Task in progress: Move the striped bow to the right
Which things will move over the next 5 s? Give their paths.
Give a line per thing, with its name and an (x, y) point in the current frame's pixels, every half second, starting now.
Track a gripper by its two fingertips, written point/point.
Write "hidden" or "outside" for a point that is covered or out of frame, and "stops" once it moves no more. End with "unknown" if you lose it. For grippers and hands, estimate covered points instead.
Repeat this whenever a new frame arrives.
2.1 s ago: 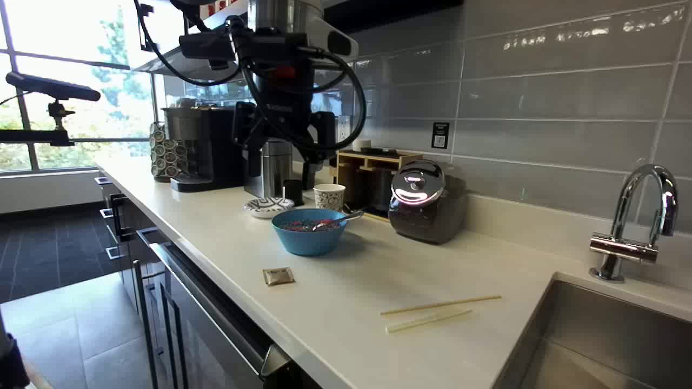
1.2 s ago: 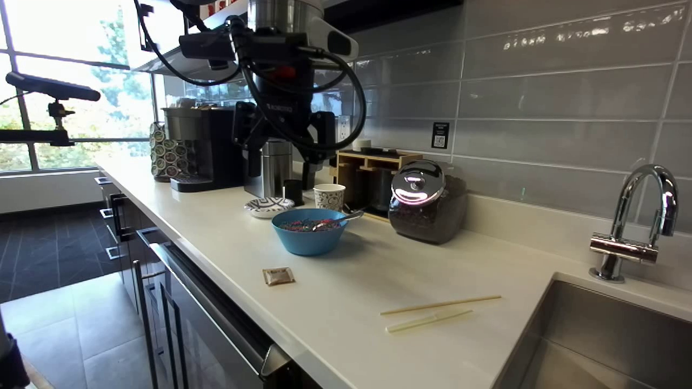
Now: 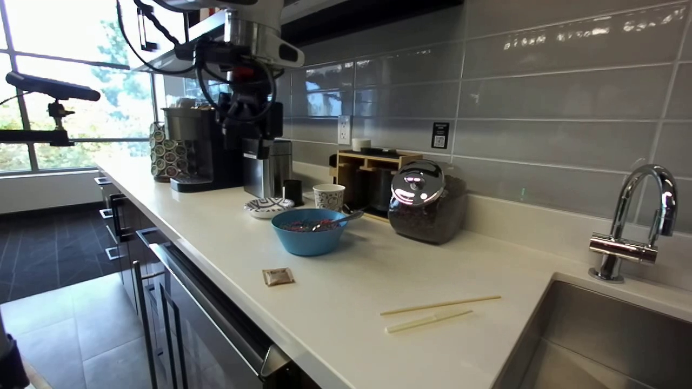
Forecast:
striped paper bowl: (268, 207) (268, 207) (268, 207) (268, 207) (268, 207) (268, 207) (268, 207) (268, 207) (268, 206) (267, 202) (265, 194)
gripper: (265, 159)/(234, 150) (256, 165)/(234, 156) (259, 164)/(240, 154) (267, 180)/(257, 167) (270, 199)/(264, 186) (273, 212)/(268, 197) (275, 221)/(272, 208) (275, 219)/(273, 211) (274, 215)/(272, 211) (272, 210)/(272, 210) (266, 201)/(266, 200)

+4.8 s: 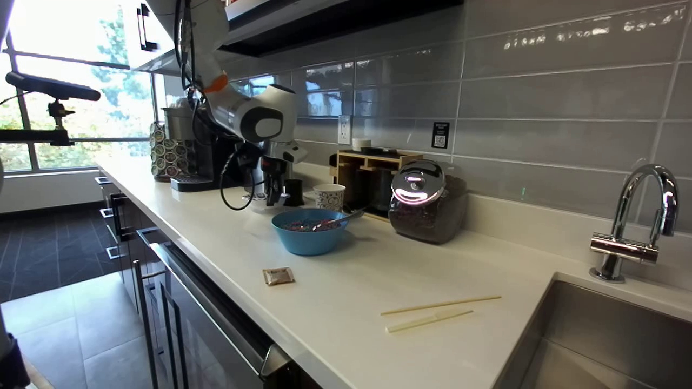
striped paper bowl: (266, 198) (264, 187) (261, 177) (260, 169) (269, 170) (329, 188) (382, 212) (437, 242) (473, 261) (487, 259) (478, 251)
gripper: (271, 205)/(271, 205) (259, 191)/(259, 190) (254, 176)/(254, 176) (256, 177)/(256, 176) (263, 177)/(264, 177) (309, 194)/(310, 193) (354, 220)/(355, 220) (405, 251)/(406, 251) (441, 273)/(442, 272) (457, 268)/(458, 267) (451, 261)/(452, 261)

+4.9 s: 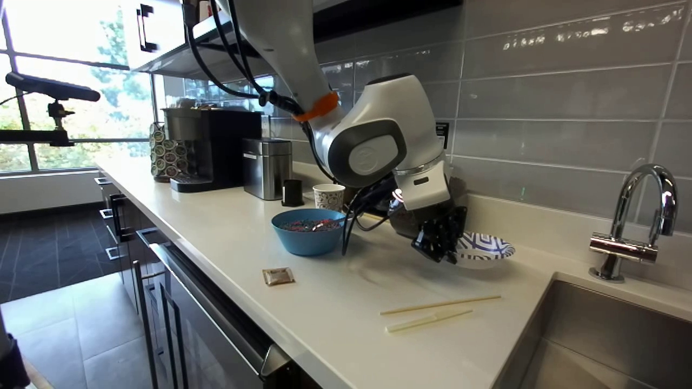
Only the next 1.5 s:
gripper: (452, 261)/(452, 260) (449, 269)/(453, 265) (429, 232)/(442, 211) (365, 199)/(379, 177)

